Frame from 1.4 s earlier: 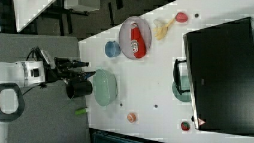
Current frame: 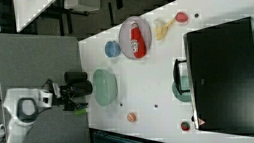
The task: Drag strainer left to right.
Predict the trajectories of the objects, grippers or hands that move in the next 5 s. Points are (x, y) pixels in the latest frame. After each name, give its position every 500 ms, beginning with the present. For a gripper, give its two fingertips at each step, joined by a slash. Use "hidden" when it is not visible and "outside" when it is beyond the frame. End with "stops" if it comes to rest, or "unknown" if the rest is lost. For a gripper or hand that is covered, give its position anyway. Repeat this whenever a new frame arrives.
green oval strainer: (105, 87) (105, 87) (105, 88) (107, 88) (110, 88) (116, 85) (122, 83) (130, 83) (139, 83) (149, 84) (151, 84)
black two-finger gripper: (84, 91)/(88, 104) (96, 87)/(99, 101) (108, 82)/(111, 97) (111, 82)/(114, 97) (113, 81)/(115, 96) (120, 78)/(121, 94) (127, 75)/(128, 91) (136, 74)/(136, 91) (146, 73)/(147, 91) (160, 73)/(160, 93) (153, 73)/(155, 94)

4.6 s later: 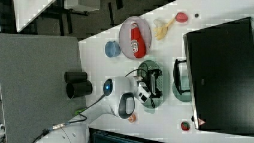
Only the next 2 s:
black two-finger gripper: (161, 73)/(161, 93) (148, 73)/(151, 94) (109, 77)/(118, 96) (83, 85)/(95, 103) (79, 92)/(89, 111)

